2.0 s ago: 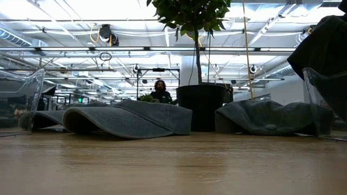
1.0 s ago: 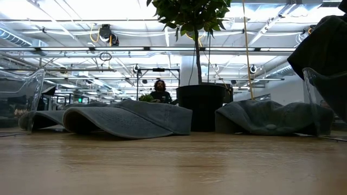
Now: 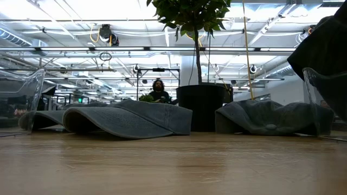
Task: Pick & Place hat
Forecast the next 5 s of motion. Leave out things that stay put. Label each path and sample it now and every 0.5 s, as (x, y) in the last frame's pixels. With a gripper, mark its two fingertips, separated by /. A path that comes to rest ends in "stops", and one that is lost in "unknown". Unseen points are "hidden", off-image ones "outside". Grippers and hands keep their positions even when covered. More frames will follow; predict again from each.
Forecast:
robot's right gripper: outside outside outside outside outside outside outside outside outside (256, 32)/(256, 32) (245, 57)/(246, 61)

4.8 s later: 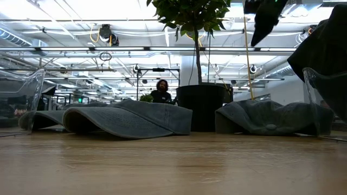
robot's right gripper: (249, 48)/(250, 49) (241, 72)/(243, 78) (241, 86)/(243, 95) (243, 99)/(244, 107) (247, 95)/(248, 103) (238, 105)/(244, 112) (246, 109)/(251, 118) (251, 109)/(251, 109) (257, 108)/(257, 108) (246, 89)/(248, 100) (236, 52)/(233, 67)

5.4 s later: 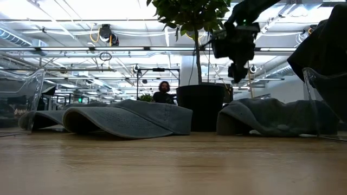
grey baseball cap: (278, 117) (278, 117) (278, 117) (280, 116) (279, 116) (271, 108) (272, 96) (270, 86) (253, 57) (237, 28) (223, 4)
black cap: (326, 65) (326, 65) (326, 65) (326, 65) (331, 60) stops
clear plastic bin: (331, 105) (331, 105) (331, 105) (331, 105) (337, 102) stops
robot's right gripper: (236, 74)/(235, 85) (228, 98)/(230, 105) (238, 113)/(241, 121) (253, 109)/(252, 117) (259, 116)/(259, 117) (252, 78)/(252, 78) (254, 59)/(254, 59) (263, 45)/(263, 45) (273, 41)/(273, 41) (259, 14)/(259, 14) outside

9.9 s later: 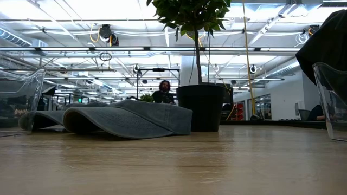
grey baseball cap: hidden (77, 5) (52, 7) (32, 10) (42, 16) (47, 21) (26, 24) (12, 32) (8, 33) (9, 59) (11, 69)
robot's left gripper: outside outside outside outside outside outside outside outside outside outside (5, 34)/(2, 33)

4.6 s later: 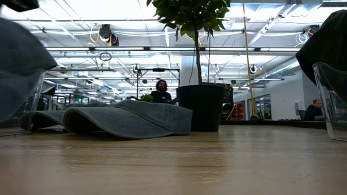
grey denim cap: (129, 119) (129, 119) (129, 119) (129, 119) (129, 119) (129, 119) (129, 119) (129, 119) (129, 119) (129, 113) (129, 108)
robot's left gripper: outside (3, 35)/outside (28, 17)/outside outside outside outside (124, 17)/(98, 2) (112, 59)/(80, 58) (99, 96)/(66, 112) (82, 114)/(67, 130) (77, 98)/(76, 99)

